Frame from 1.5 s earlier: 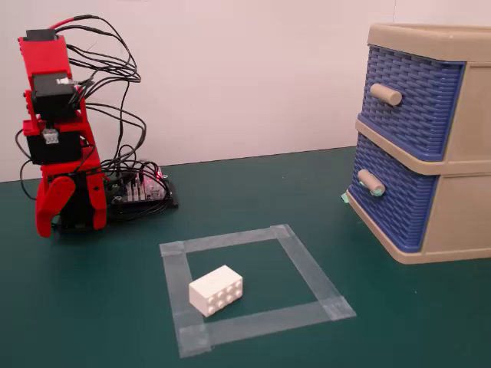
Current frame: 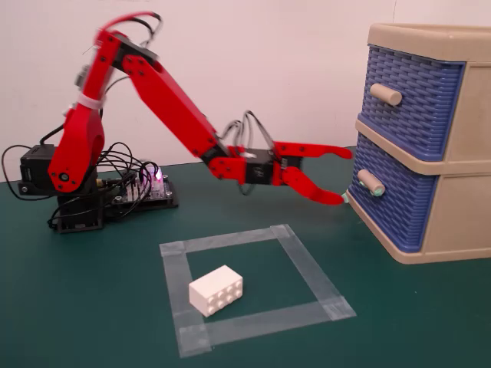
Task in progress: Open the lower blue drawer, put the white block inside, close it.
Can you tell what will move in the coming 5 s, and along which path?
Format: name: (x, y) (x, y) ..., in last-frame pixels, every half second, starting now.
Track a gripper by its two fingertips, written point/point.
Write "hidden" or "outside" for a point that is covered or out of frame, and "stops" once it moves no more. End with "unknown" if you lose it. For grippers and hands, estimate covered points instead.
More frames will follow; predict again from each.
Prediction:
white block: (216, 291) (216, 291) (216, 291) (216, 291) (216, 291) (216, 291) (216, 291) (204, 202) (313, 136) hidden hidden
blue drawer with green-marked handle: (434, 186) (405, 188) (375, 191) (361, 193) (361, 193) (361, 193) (361, 193) (361, 193) (361, 193) (361, 193) (385, 191)
red robot gripper: (342, 201)/(351, 155) (320, 201)/(330, 166) (299, 200)/(309, 177) (277, 202)/(292, 175) (193, 214)/(229, 219) (188, 262)/(226, 285) (199, 288)/(228, 311) (180, 209)/(218, 220) (299, 147)/(332, 135) (317, 141)/(356, 123) (323, 155)/(363, 135)

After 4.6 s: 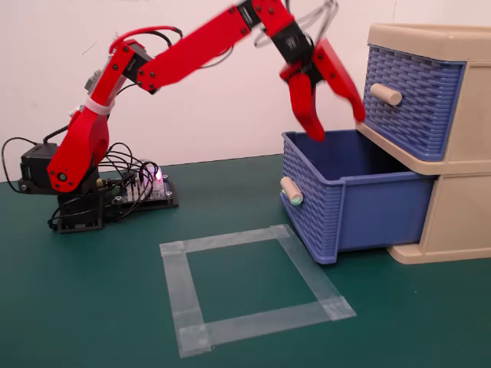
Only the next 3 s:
blue drawer with green-marked handle: (361, 193) (391, 190) (421, 187) (430, 186) (434, 186) stops
red robot gripper: (321, 140)/(361, 120) (324, 158)/(364, 139) (327, 177)/(368, 158) (215, 198)/(263, 187) (74, 220)/(131, 218) (44, 237)/(100, 232) (39, 234)/(95, 228)

